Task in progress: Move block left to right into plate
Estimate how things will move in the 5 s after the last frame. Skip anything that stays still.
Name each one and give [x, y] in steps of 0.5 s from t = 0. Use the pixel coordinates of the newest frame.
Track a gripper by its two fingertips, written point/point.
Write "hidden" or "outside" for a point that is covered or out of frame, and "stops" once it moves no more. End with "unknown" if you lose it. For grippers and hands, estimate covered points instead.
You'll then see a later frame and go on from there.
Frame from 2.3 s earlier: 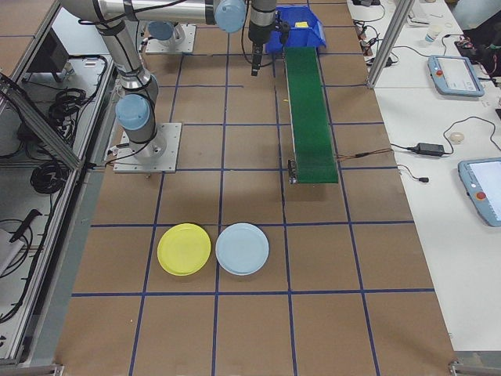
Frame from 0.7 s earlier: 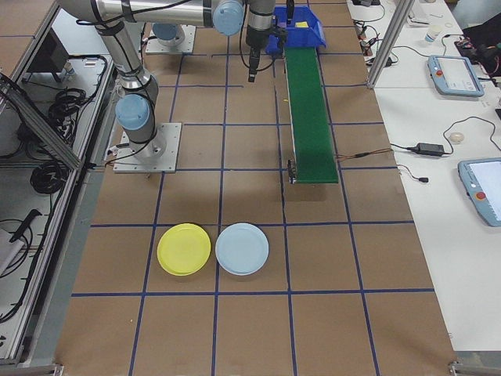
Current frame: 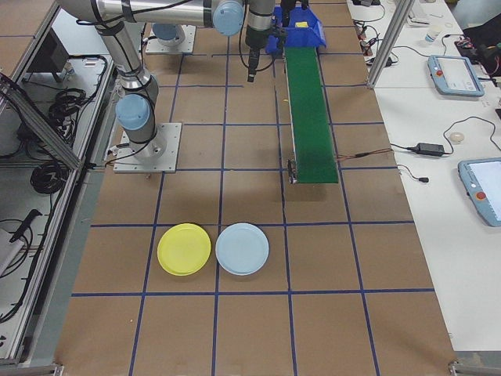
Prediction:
purple block: hidden hidden [296, 15] [299, 26] [303, 41] [307, 54] [307, 55] hidden hidden hidden hidden
robot's left gripper: [284, 32]/[284, 35] [290, 16]/[290, 20] [297, 9]/[298, 13] [307, 31]/[307, 36] [307, 39]/[308, 49] [308, 25]/[309, 34] [312, 12]/[316, 22] [308, 17]/[312, 26] [303, 23]/[308, 32] [304, 31]/[307, 37] [305, 27]/[307, 31]
robot's right gripper: [249, 69]/[247, 82] [249, 69]/[247, 83] [248, 70]/[246, 83] [247, 71]/[245, 85] [248, 72]/[246, 85] [261, 70]/[259, 85] [297, 75]/[296, 91] [309, 79]/[308, 96] stops

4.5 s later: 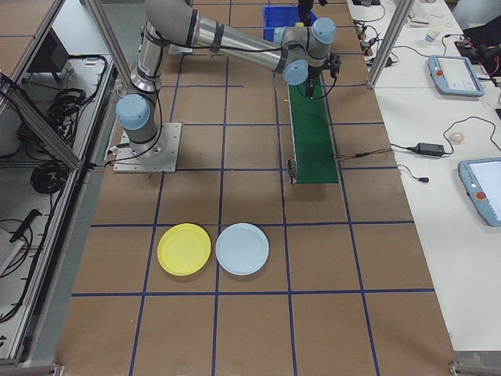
purple block: hidden hidden [310, 82] [311, 87] [312, 92] [312, 97] [316, 107] [322, 121] [293, 164] [261, 210] [239, 240]
yellow block: [301, 28] [300, 19] [299, 16] [297, 24] [295, 33] hidden hidden hidden hidden hidden [303, 57]
robot's left gripper: [304, 32]/[306, 37] [305, 26]/[307, 30] [301, 8]/[302, 12] [294, 15]/[295, 19] [297, 36]/[298, 40] [303, 45]/[304, 49] [305, 48]/[306, 53] [305, 50]/[306, 55] [304, 45]/[306, 56] [303, 35]/[305, 46] [286, 3]/[289, 13]
robot's right gripper: [307, 80]/[306, 98] [307, 81]/[306, 98] [307, 80]/[306, 98] [307, 80]/[306, 99] [309, 82]/[308, 100] [313, 86]/[312, 103] [313, 103]/[316, 112] [319, 122]/[326, 129] [292, 180]/[303, 188] [241, 224]/[254, 245] [224, 238]/[235, 260]

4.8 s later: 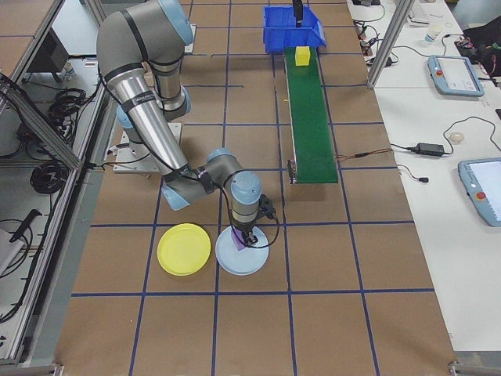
yellow block: [302, 56] [303, 60] [305, 65] [305, 70] [305, 75] [306, 80] [306, 85] [307, 90] [308, 96] [309, 101] [310, 106]
robot's left gripper: [293, 13]/[296, 23] outside outside stops
robot's right gripper: [228, 235]/[240, 256] [225, 225]/[234, 248] [271, 161]/[281, 179] [299, 116]/[304, 134] [312, 92]/[312, 112] [312, 94]/[311, 113] [312, 90]/[310, 110] [312, 90]/[309, 109] [312, 89]/[307, 108] [313, 91]/[308, 110] [310, 106]/[309, 112]

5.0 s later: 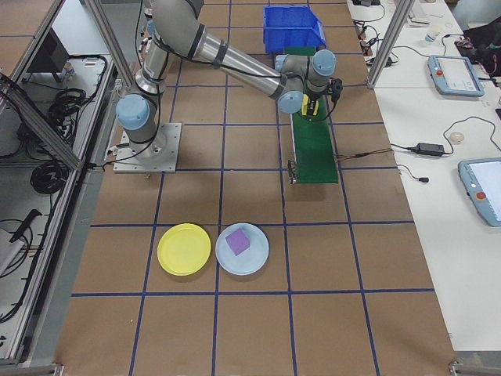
yellow block: [310, 106] [311, 108] [309, 118] [297, 149] [285, 179] [256, 201] [226, 223] [197, 245] stops
robot's right gripper: [310, 105]/[309, 111] [311, 112]/[312, 118] [312, 117]/[315, 120] [314, 130]/[318, 132] [270, 197]/[272, 201] [216, 246]/[216, 251] [161, 259]/[159, 264] [171, 242]/[162, 267] [187, 238]/[179, 265] [199, 228]/[192, 254] [257, 160]/[256, 182]

